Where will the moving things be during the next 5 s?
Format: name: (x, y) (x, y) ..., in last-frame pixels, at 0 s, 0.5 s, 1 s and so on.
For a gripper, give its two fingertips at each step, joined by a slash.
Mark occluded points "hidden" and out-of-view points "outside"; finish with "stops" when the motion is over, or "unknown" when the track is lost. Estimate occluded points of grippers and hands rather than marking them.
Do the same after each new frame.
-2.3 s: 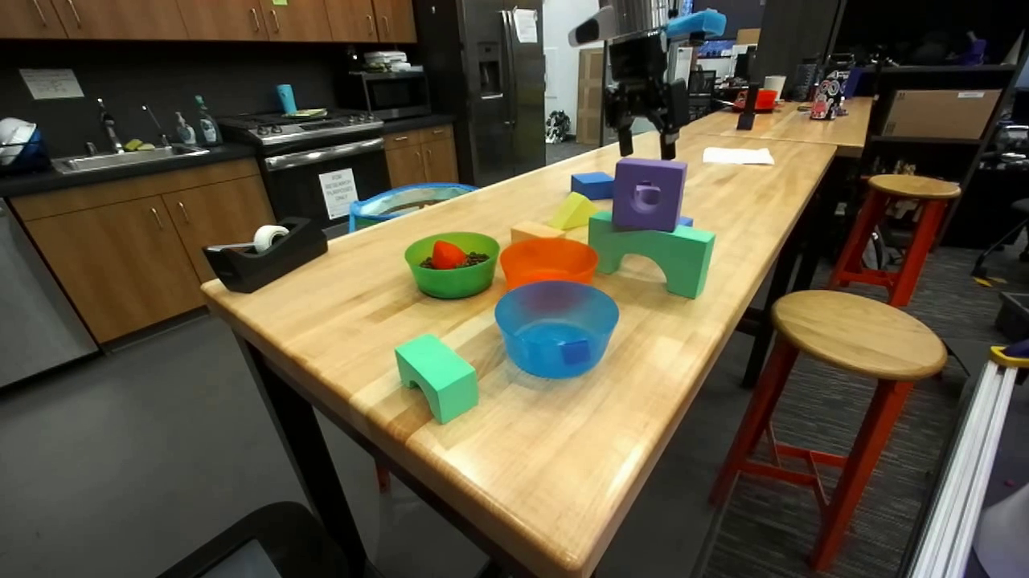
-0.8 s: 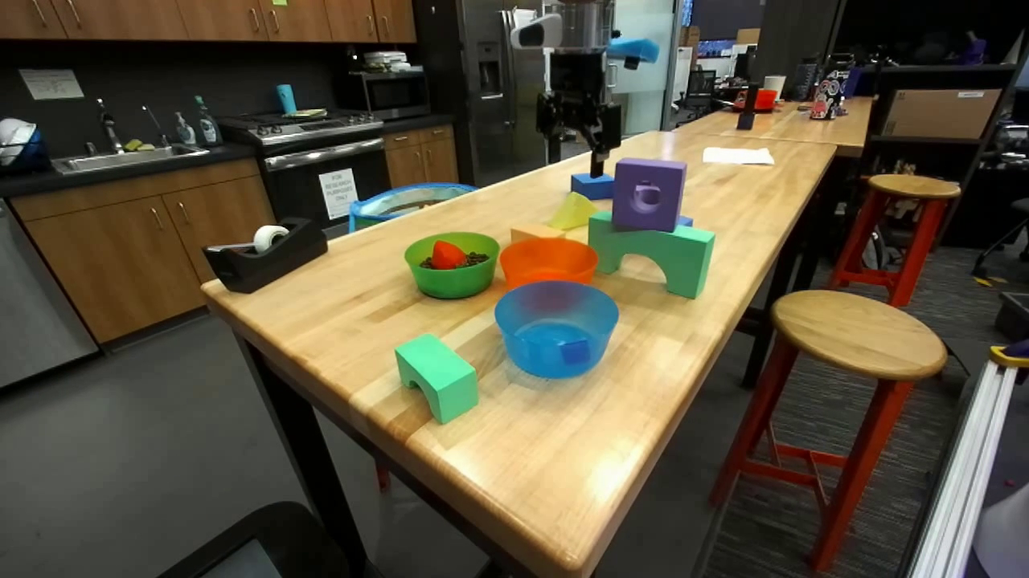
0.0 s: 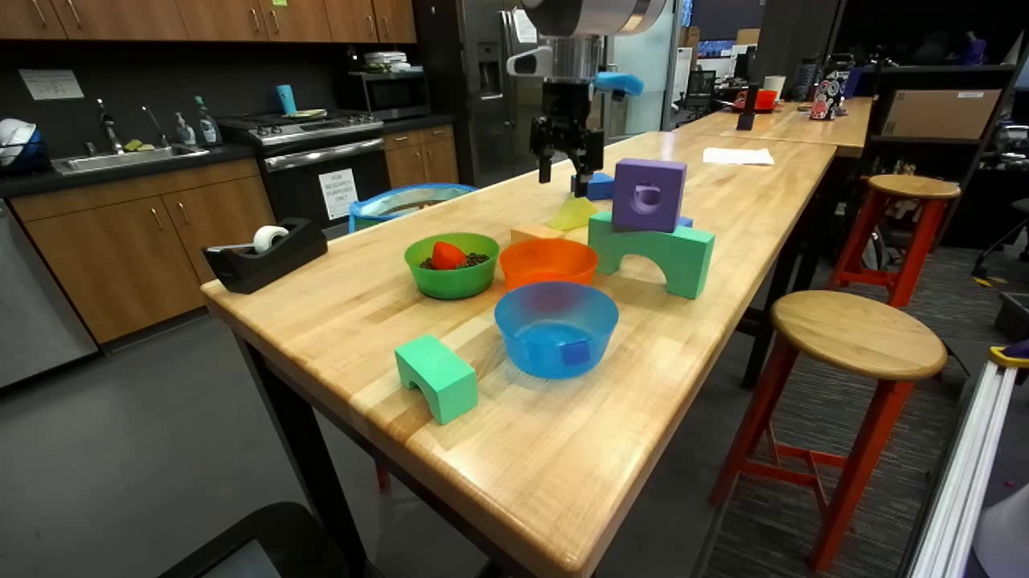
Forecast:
yellow triangular block: (574, 212) (574, 212) (574, 212) (574, 212) (574, 212) (573, 212) (571, 210) (568, 206) (566, 179) (591, 148) (628, 135)
gripper: (545, 182)/(579, 196) (549, 188)/(582, 201) (554, 189)/(586, 202) (557, 192)/(589, 204) (556, 191)/(589, 204) (560, 199)/(592, 211) (566, 208)/(582, 214) (564, 204)/(577, 210) (558, 176)/(571, 182) (579, 144)/(592, 150) (636, 124)/(650, 130)

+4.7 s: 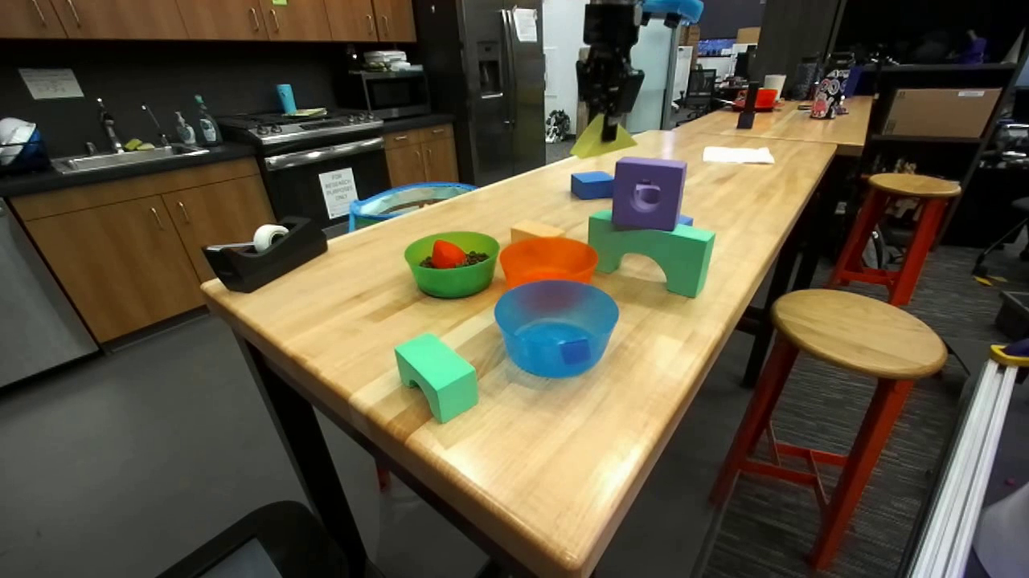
yellow triangular block: (601, 138) (642, 134) (682, 130) (689, 126) (673, 122) (661, 119) (664, 121) (667, 127) stops
gripper: (596, 135)/(609, 141) (653, 121)/(667, 128) (683, 120)/(699, 127) (686, 140)/(700, 148) (669, 114)/(674, 124) (655, 114)/(655, 125) (662, 113)/(660, 125) (660, 120)/(658, 132) (665, 131)/(664, 144) (660, 126)/(658, 139) (658, 122)/(656, 136)

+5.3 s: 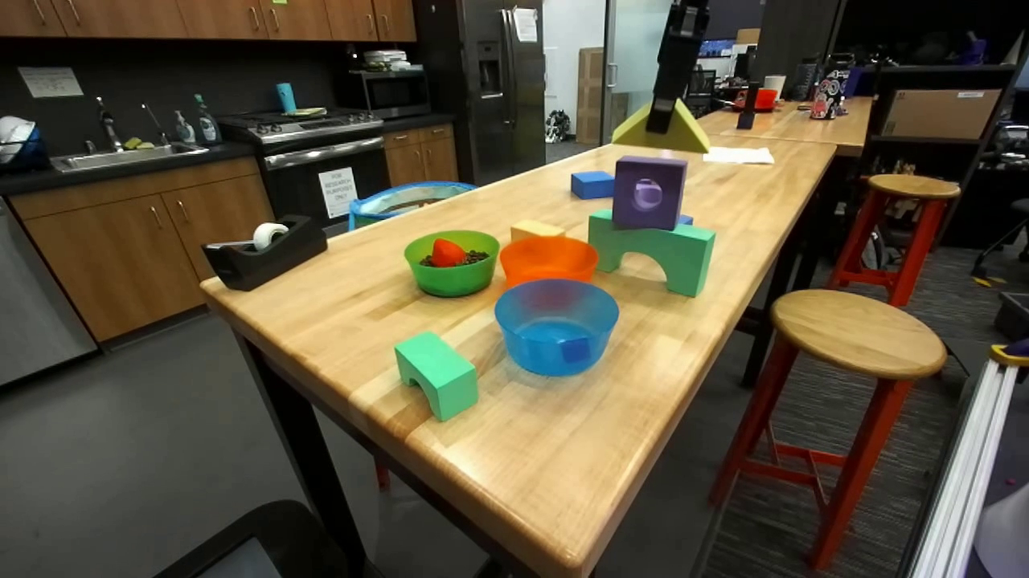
gripper: (657, 120)/(655, 133) (655, 116)/(653, 129) (652, 122)/(650, 134) (645, 123)/(643, 134) (648, 123)/(645, 133) (649, 128)/(647, 137) (649, 135)/(646, 145) (649, 121)/(644, 140) (646, 107)/(645, 127) (645, 72)/(657, 94) (667, 55)/(705, 79)

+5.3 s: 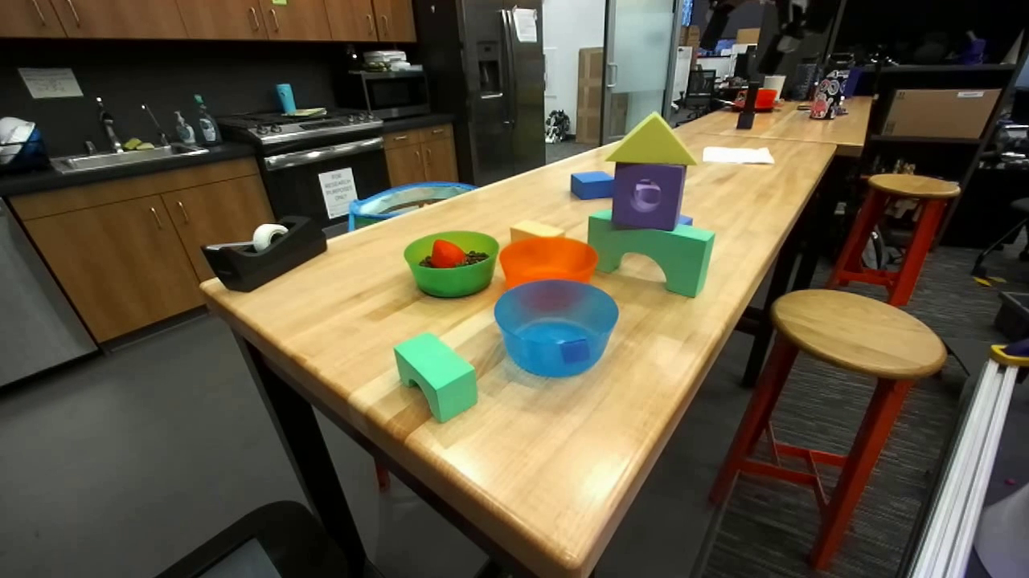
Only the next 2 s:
gripper: (707, 53)/(760, 77) (748, 58)/(809, 82) (732, 80)/(793, 100) (726, 85)/(786, 103) (726, 87)/(786, 103)

